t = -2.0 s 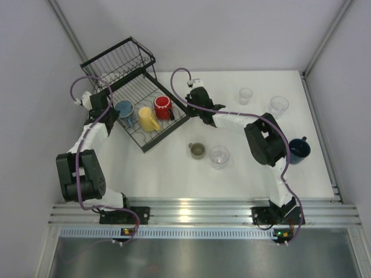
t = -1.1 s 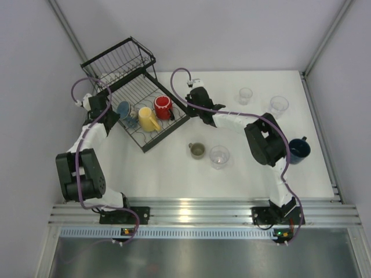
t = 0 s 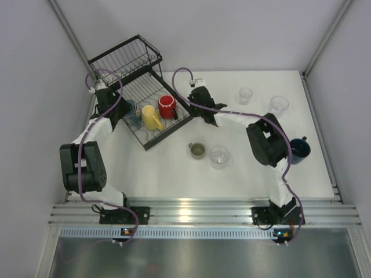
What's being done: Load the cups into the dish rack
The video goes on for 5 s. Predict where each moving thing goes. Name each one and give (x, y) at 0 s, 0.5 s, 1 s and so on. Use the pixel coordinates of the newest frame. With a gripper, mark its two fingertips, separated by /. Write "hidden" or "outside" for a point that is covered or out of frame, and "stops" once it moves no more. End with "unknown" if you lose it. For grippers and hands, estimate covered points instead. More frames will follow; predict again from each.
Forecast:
robot's left gripper: (127, 110)/(132, 106) (130, 108)/(136, 104) (123, 98)/(130, 94) (129, 115)/(133, 113) (131, 121)/(135, 118) (132, 118)/(137, 115) (131, 117)/(136, 114) (135, 115)/(137, 114) (131, 113)/(133, 112) (126, 113)/(128, 112) (128, 112)/(130, 111)

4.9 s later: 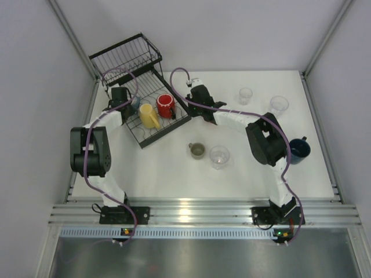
light blue patterned mug: (130, 104) (130, 104) (129, 105) (130, 105) (131, 106) (132, 107) (133, 107) (133, 108) stops
robot's left gripper: (128, 112)/(130, 111) (127, 112)/(129, 111) (124, 112)/(127, 111) (126, 112)/(128, 111) (128, 113)/(130, 112) (130, 114)/(132, 113) (130, 116)/(132, 115) (129, 116)/(131, 115) (132, 117)/(134, 116) (131, 120)/(133, 118) (126, 120)/(128, 119)

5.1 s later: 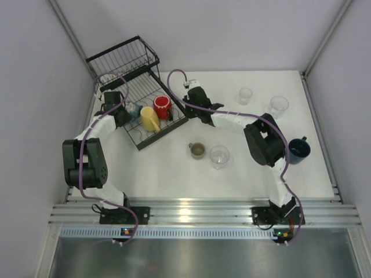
light blue patterned mug: (133, 111) (133, 110) (132, 109) (127, 90) (130, 99) (127, 100) (125, 100) hidden (120, 99) stops
robot's left gripper: (126, 120)/(128, 119) (129, 119)/(130, 117) (126, 118)/(128, 116) (119, 99)/(120, 97) (122, 108)/(124, 106) (118, 106)/(120, 105) (117, 108)/(119, 107) (117, 107)/(119, 107) (118, 106)/(121, 106) stops

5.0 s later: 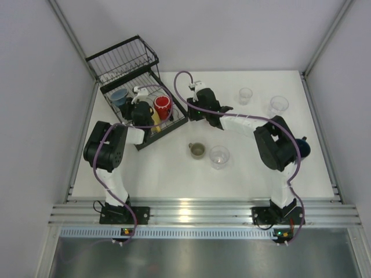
yellow mug: (151, 119) (151, 119) (152, 119) (152, 119) (152, 119) (152, 119) (151, 120) (147, 120) (145, 120) stops
robot's left gripper: (120, 106)/(123, 106) (119, 105)/(124, 104) (120, 106)/(126, 105) (116, 103)/(126, 102) (121, 86)/(129, 84) (156, 114)/(161, 114) (154, 114)/(159, 113) (149, 114)/(154, 113) (149, 106)/(161, 104) (163, 112)/(178, 111) (159, 116)/(174, 117)
robot's right gripper: (188, 115)/(193, 113) (188, 115)/(193, 113) (188, 115)/(193, 113) (188, 115)/(193, 114) (191, 111)/(196, 109) (201, 121)/(207, 120) (203, 122)/(209, 120) (204, 121)/(210, 119) (208, 122)/(214, 120) (222, 118)/(230, 118) (224, 143)/(233, 142)

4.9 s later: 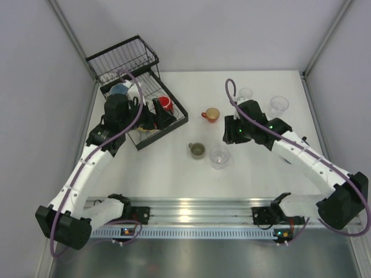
large clear cup: (219, 157) (219, 157) (220, 147) (220, 136) (216, 120) (207, 105) (198, 93) (196, 96) (195, 97) (197, 84) (182, 59)
robot's left gripper: (160, 117)/(175, 118) (150, 101)/(168, 101) (158, 94)/(173, 93) (156, 90)/(166, 87) (168, 99)/(171, 90) (179, 101)/(179, 88) (190, 98)/(187, 85) (192, 97)/(188, 84) (192, 98)/(188, 86) (192, 84)/(191, 73) (175, 52)/(183, 42)
robot's right gripper: (224, 139)/(233, 137) (226, 148)/(235, 146) (224, 155)/(229, 154) (228, 145)/(229, 145) (225, 111)/(225, 111) (217, 90)/(217, 89) (210, 88)/(211, 87) (208, 91)/(208, 90) (207, 94)/(208, 93) (210, 107)/(220, 99) (224, 120)/(236, 111)

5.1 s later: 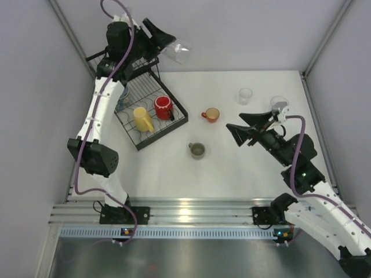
large clear cup: (176, 50) (135, 46) (128, 50) hidden hidden hidden hidden hidden hidden hidden hidden
robot's left gripper: (163, 48)/(173, 38) (120, 40)/(135, 32) (114, 41)/(130, 36) (120, 49)/(134, 44) (121, 49)/(136, 45) (122, 50)/(137, 46) (121, 49)/(139, 44) (114, 38)/(132, 32) (128, 48)/(143, 45) (128, 45)/(144, 42) (126, 42)/(143, 38)
robot's right gripper: (228, 123)/(240, 114) (233, 127)/(246, 118) (232, 130)/(244, 121) (228, 131)/(240, 123) (226, 132)/(238, 123) (226, 131)/(238, 123) (226, 131)/(239, 123) (230, 127)/(243, 122) (232, 127)/(245, 124) (232, 127)/(245, 124) (230, 118)/(244, 116)

